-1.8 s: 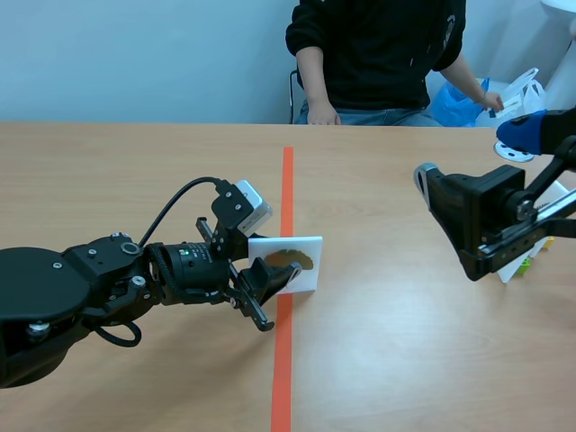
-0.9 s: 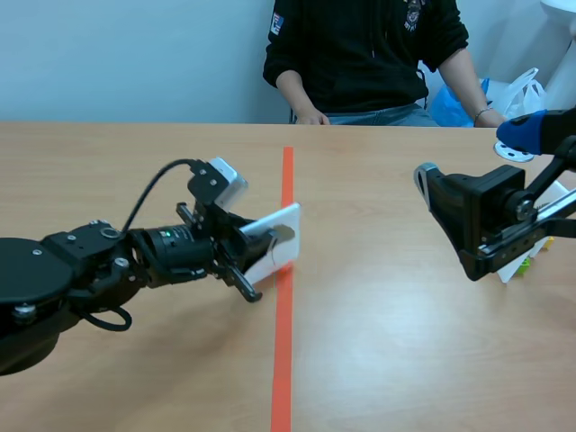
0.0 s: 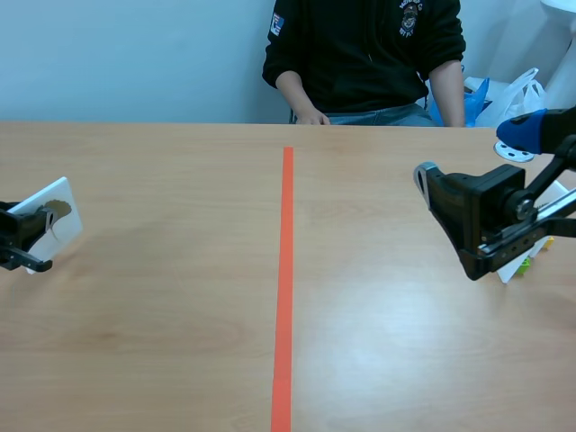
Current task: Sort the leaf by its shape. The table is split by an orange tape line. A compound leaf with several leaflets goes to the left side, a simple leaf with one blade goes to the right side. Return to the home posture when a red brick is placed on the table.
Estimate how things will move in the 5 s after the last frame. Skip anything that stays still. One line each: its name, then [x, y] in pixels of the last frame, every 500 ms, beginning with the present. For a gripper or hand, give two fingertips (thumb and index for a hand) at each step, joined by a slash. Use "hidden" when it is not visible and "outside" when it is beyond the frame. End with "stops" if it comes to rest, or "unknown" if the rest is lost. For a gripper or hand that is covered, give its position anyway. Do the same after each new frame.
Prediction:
white card with fan-shaped ginkgo leaf: [44, 225] [0, 241] [1, 260] [2, 271] stops
tall white card with narrow leaf: hidden hidden hidden hidden hidden hidden hidden [411, 123] [287, 66] [281, 169] [279, 246]
hand on the left: [328, 123]/[321, 132] [329, 123]/[321, 132] [329, 123]/[321, 132] [329, 123]/[321, 132] [329, 123]/[321, 132] [329, 123]/[321, 132] [347, 121]/[339, 130] [374, 121]/[367, 129] [326, 98]/[331, 109] [301, 197]/[289, 205] [309, 249]/[276, 255]
hand on the right: outside outside outside outside outside outside outside [396, 119]/[410, 127] [413, 129]/[424, 134] outside outside
robot's left gripper: [47, 212]/[48, 213] outside outside outside/[11, 257] [6, 160]/[74, 192] [74, 119]/[152, 166] [83, 126]/[164, 170] stops
robot's right gripper: [424, 170]/[501, 133] [424, 170]/[501, 133] [424, 169]/[501, 132] [424, 168]/[501, 131] [424, 161]/[502, 124] stops

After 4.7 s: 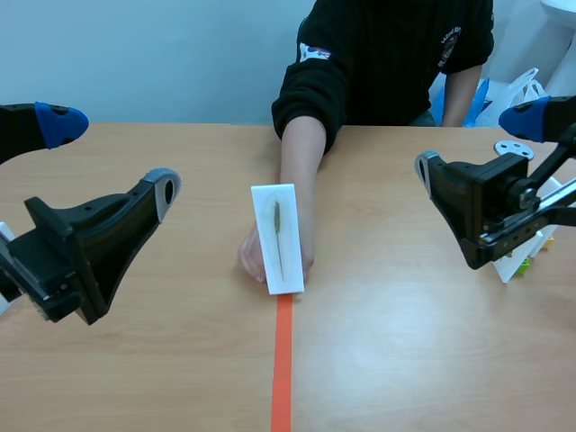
tall white card with narrow leaf: [277, 239] [279, 250] [282, 262] [282, 262] [282, 262] [282, 262] [282, 262] [283, 263] [283, 264] [265, 248] [220, 207]
hand on the left: [306, 275]/[277, 279] [312, 232]/[275, 239] [318, 188]/[273, 199] [321, 127]/[314, 138] [322, 126]/[315, 137] [322, 126]/[315, 137] [322, 126]/[315, 137] [321, 125]/[314, 136] stops
robot's left gripper: [84, 127]/[164, 171] [86, 133]/[166, 177] [85, 179]/[149, 218] [127, 227]/[170, 272] [191, 254]/[224, 303] [246, 252]/[280, 296] [271, 247]/[308, 290] [279, 256]/[298, 279] [285, 263]/[292, 271] [288, 266]/[289, 267] [239, 210]/[241, 211]

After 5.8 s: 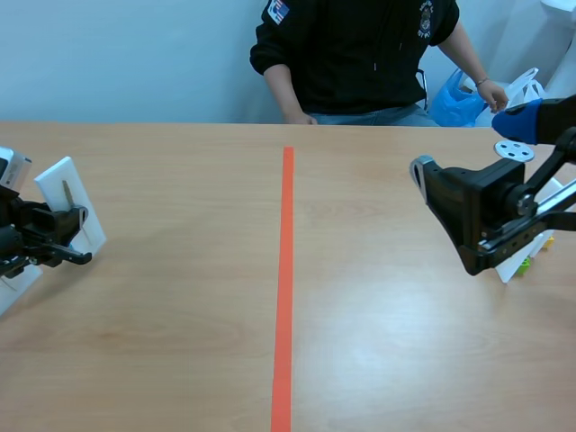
tall white card with narrow leaf: [70, 208] [45, 230] [43, 237] stops
white card with three-lobed leaf: hidden hidden hidden hidden [517, 92] [418, 109] [393, 113] [341, 182] [288, 258] [286, 272] [285, 273]
hand on the left: [317, 123]/[310, 134] [330, 124]/[321, 134] [335, 125]/[327, 134] [329, 125]/[321, 134] [324, 124]/[316, 133] [373, 118]/[368, 126] [385, 118]/[381, 128] [341, 187]/[325, 198] [298, 259]/[268, 271] [314, 241]/[256, 253] [327, 165]/[284, 178]
hand on the right: [493, 109]/[502, 110] [451, 124]/[458, 126] [452, 131]/[463, 134] [506, 92]/[514, 89] [509, 89]/[519, 88] [416, 99]/[418, 107] [404, 99]/[402, 109] outside outside outside outside
robot's left gripper: [78, 211]/[80, 212] [49, 234]/[52, 234] [33, 231]/[69, 238] [45, 183]/[109, 206] outside/[78, 143] [11, 78]/[104, 134] [15, 82]/[104, 126] [20, 84]/[103, 114] [21, 86]/[103, 116] [21, 87]/[104, 118] [16, 104]/[97, 133]
robot's right gripper: [420, 163]/[496, 123] [420, 162]/[497, 122] [420, 162]/[497, 122] [420, 162]/[497, 122] [420, 162]/[497, 122] [415, 153]/[490, 119] [439, 116]/[531, 84] [443, 133]/[538, 88] [445, 138]/[538, 94] stops

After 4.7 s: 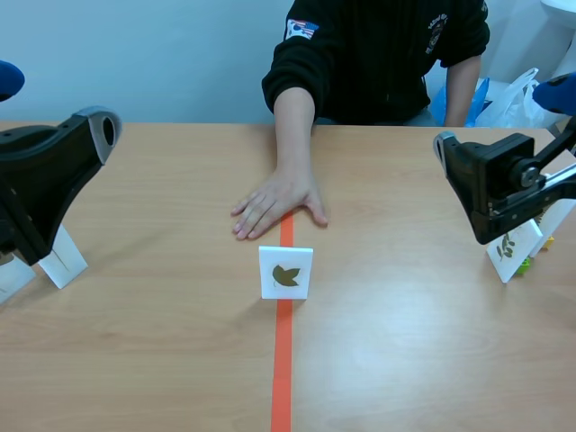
white card with three-lobed leaf: [285, 273] [285, 273] [285, 273] [285, 273] [285, 273] [285, 273] [285, 273] [278, 259] [265, 236] [221, 228] [156, 231]
hand on the left: [324, 224]/[252, 238] [328, 125]/[306, 139] [323, 126]/[311, 138] stops
robot's left gripper: [18, 81]/[102, 112] [15, 126]/[90, 154] [95, 190]/[147, 229] [167, 218]/[200, 265] [236, 238]/[262, 287] [257, 245]/[286, 291] [273, 244]/[302, 289] [285, 262]/[289, 267] [284, 258]/[285, 259] [190, 184]/[191, 184] [142, 221]/[143, 221]

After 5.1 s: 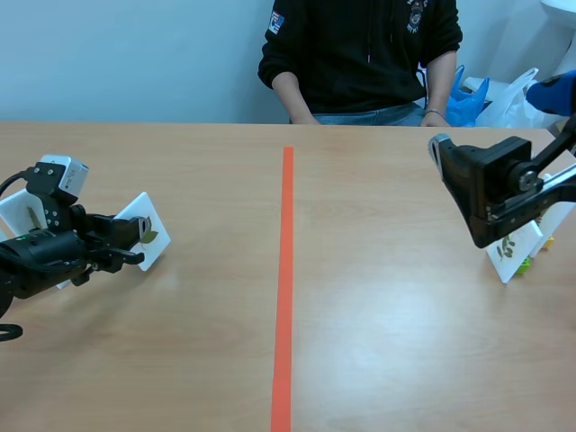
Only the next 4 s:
white card with three-lobed leaf: [143, 231] [155, 243] stops
red and green brick stack: hidden hidden hidden hidden hidden hidden [379, 67] [289, 225] [279, 257]
hand on the left: [320, 127]/[313, 138] [318, 126]/[311, 137] [329, 125]/[322, 134] [341, 125]/[333, 131] [354, 120]/[346, 124] [374, 99]/[369, 103] [394, 77]/[391, 81] [316, 236]/[262, 247] [309, 272]/[241, 283]
hand on the right: [421, 127]/[432, 134] [453, 110]/[456, 123] [445, 112]/[449, 123] [437, 115]/[441, 123] [428, 113]/[433, 121] [420, 93]/[422, 114] [411, 73]/[412, 106] outside outside
robot's left gripper: [141, 223]/[141, 223] [134, 223]/[151, 226] [123, 236]/[169, 244] [133, 206]/[180, 219] [61, 112]/[124, 144] [82, 65]/[156, 114] [81, 67]/[156, 115] [47, 87]/[131, 127] [47, 87]/[130, 127]

